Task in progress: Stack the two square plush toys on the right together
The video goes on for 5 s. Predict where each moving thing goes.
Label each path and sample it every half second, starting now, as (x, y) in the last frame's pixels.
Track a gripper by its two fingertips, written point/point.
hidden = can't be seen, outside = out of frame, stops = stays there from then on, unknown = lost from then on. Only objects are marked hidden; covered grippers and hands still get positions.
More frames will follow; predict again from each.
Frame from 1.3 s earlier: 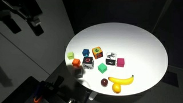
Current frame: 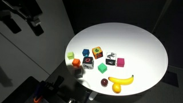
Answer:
gripper: (39, 36)/(19, 33) (39, 36)/(19, 33) (49, 27)/(29, 27) (66, 15)/(47, 17) (80, 16)/(63, 17) (91, 19)/(76, 21) (97, 26)/(83, 28) (101, 30)/(88, 32) (101, 30)/(89, 32) (101, 30)/(89, 32) (98, 34)/(87, 36)

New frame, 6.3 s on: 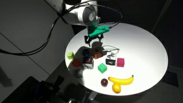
orange plush cube with number 6: (98, 53) (98, 53) (98, 53) (98, 53) (98, 53) (98, 53) (98, 52) (100, 50) (101, 48) (104, 48) (108, 50)
gripper: (100, 43)/(90, 46) (99, 46)/(90, 50) (100, 48)/(91, 51) (101, 48)/(93, 52) (101, 49)/(93, 52) (100, 51)/(94, 53) (99, 51)/(95, 52) (100, 47)/(97, 48) (103, 45)/(100, 46) (106, 46)/(103, 46) (110, 49)/(106, 48)

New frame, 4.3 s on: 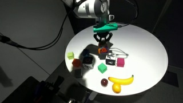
orange plush cube with number 6: (103, 47) (106, 49) (108, 50) (110, 52) stops
gripper: (105, 46)/(102, 46) (109, 48)/(105, 48) (111, 50)/(108, 49) (113, 50)/(109, 50) (113, 51)/(110, 51) (116, 51)/(107, 50) (114, 49)/(103, 48) (114, 44)/(102, 44) (114, 40)/(103, 40) (109, 34)/(98, 34) (101, 33)/(90, 32)

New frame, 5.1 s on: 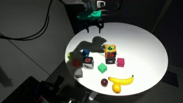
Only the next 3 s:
gripper: (100, 33)/(89, 33) (92, 34)/(81, 34) (87, 34)/(75, 34) (84, 33)/(72, 32) (82, 30)/(69, 29) (80, 26)/(67, 26) (79, 25)/(66, 25)

